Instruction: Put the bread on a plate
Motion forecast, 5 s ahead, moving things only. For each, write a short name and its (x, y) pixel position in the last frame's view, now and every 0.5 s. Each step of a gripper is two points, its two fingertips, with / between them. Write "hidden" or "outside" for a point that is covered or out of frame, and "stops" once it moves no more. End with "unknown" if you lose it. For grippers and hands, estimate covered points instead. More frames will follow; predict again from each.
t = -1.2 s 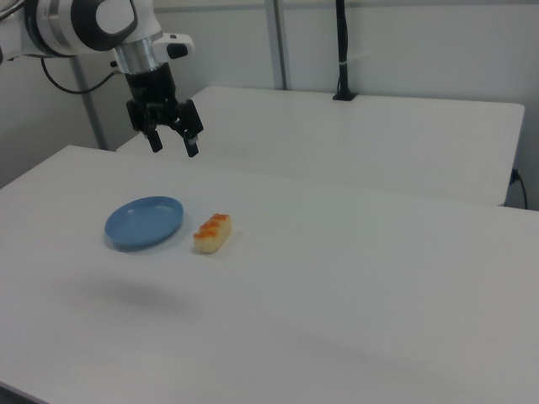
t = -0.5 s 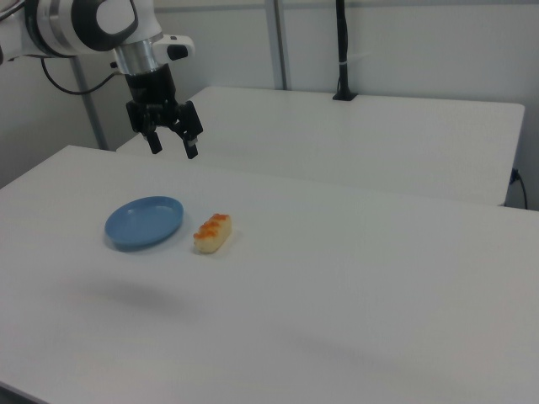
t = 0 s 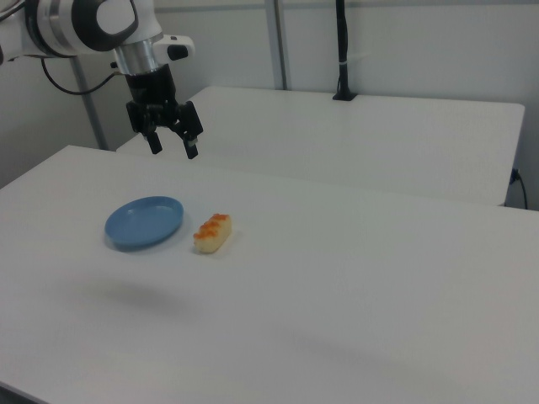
toasted bread roll: (213, 233) (213, 233) (213, 233) (213, 233) (213, 233) (213, 233) (212, 232) (210, 228) (208, 224) (190, 221) (168, 219)
gripper: (194, 157)/(161, 153) (195, 159)/(163, 156) (210, 165)/(177, 162) (226, 182)/(194, 178) (239, 213)/(209, 208) (233, 226)/(205, 221) (225, 229)/(198, 224) (230, 238)/(210, 234) (224, 227)/(208, 225) (165, 216)/(150, 215) (162, 219)/(146, 216)

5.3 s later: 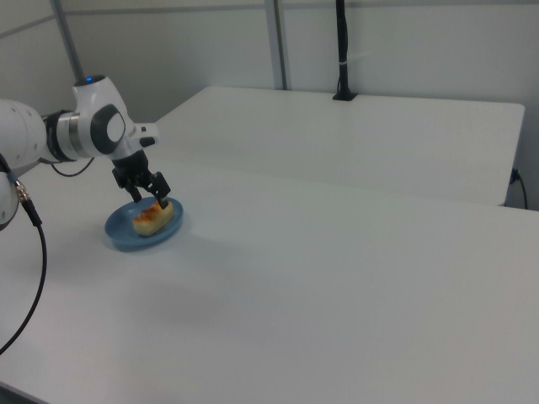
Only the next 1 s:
gripper: (166, 208)/(141, 202) (188, 173)/(157, 172) (200, 145)/(166, 142)

